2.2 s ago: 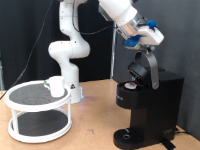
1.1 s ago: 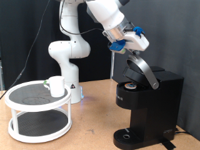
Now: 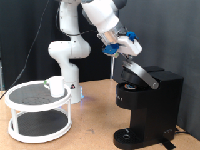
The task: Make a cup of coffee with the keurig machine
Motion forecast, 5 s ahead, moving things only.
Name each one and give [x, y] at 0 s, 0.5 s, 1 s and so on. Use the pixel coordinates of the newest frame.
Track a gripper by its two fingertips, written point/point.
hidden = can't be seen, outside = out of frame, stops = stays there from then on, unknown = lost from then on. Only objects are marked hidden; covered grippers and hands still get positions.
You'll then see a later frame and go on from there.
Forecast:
black coffee machine lid with silver handle: [139, 76] [137, 80] [137, 81] stops
gripper: [130, 59]/[130, 59] [122, 68]/[122, 68] [118, 75]/[118, 75] [117, 79]/[117, 79] [119, 75]/[119, 75] [119, 66]/[119, 66] [118, 69]/[118, 69] [113, 70]/[113, 70] [111, 67]/[111, 67] [102, 61]/[102, 61] [98, 59]/[98, 59]

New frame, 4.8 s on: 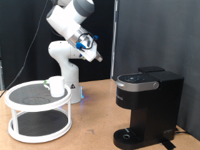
gripper: [101, 60]/[101, 60] [90, 60]/[90, 60] [78, 57]/[78, 57] [76, 57]/[76, 57] [65, 52]/[65, 52] [58, 51]/[57, 51] [54, 53]/[54, 53] [48, 57]/[48, 57] [46, 59]/[46, 60] [43, 57]/[43, 57] [40, 58]/[40, 58]

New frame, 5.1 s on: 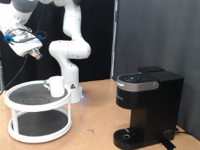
white mug: [56, 86] [56, 86] [56, 86] [56, 86] [56, 86] [56, 86] [56, 86] [56, 83] [55, 79] [56, 73] [62, 75]
gripper: [40, 59]/[40, 59] [40, 65]/[40, 65] [45, 72]/[41, 75] [49, 77]/[44, 83] [52, 80]/[48, 86] [51, 80]/[47, 86] [50, 81]/[47, 84] [48, 82]/[48, 83] [47, 76]/[46, 77] [48, 70]/[47, 70] [53, 73]/[53, 73]

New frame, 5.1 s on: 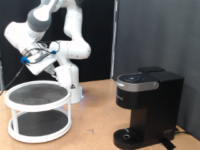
white mug: [63, 76] [74, 79] [83, 82] [88, 86] [90, 92] [92, 97] [96, 105] [101, 112] [106, 116] [111, 119] [115, 121]
gripper: [55, 74]/[55, 74] [66, 77]/[65, 77] [75, 79]/[75, 79] [79, 83]/[79, 83] [81, 84]/[80, 84] [84, 94]/[83, 94] [88, 101]/[87, 102] [92, 107]/[92, 108] [98, 112]/[98, 113] [103, 114]/[103, 115] [106, 115]/[106, 116]

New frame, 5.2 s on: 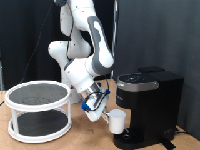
white mug: [116, 121] [120, 124] [123, 126] [124, 127] stops
gripper: [108, 116]/[107, 117] [111, 119]/[110, 120] [114, 121]/[114, 122] [115, 121]/[115, 122] [116, 120]/[115, 123] [111, 112]/[109, 123] [105, 108]/[102, 118] [108, 100]/[106, 110] [109, 89]/[107, 96] [111, 73]/[110, 79] [111, 58]/[110, 63]

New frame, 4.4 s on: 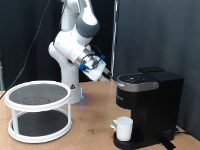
gripper: [111, 76]/[109, 82] [112, 61]/[110, 65] [113, 56]/[111, 59] [117, 52]/[121, 53] [119, 52]/[125, 54] [122, 50]/[132, 49] [125, 49]/[136, 50] [128, 56]/[139, 57] [129, 63]/[141, 65] [131, 70]/[141, 72] [134, 74]/[136, 74]

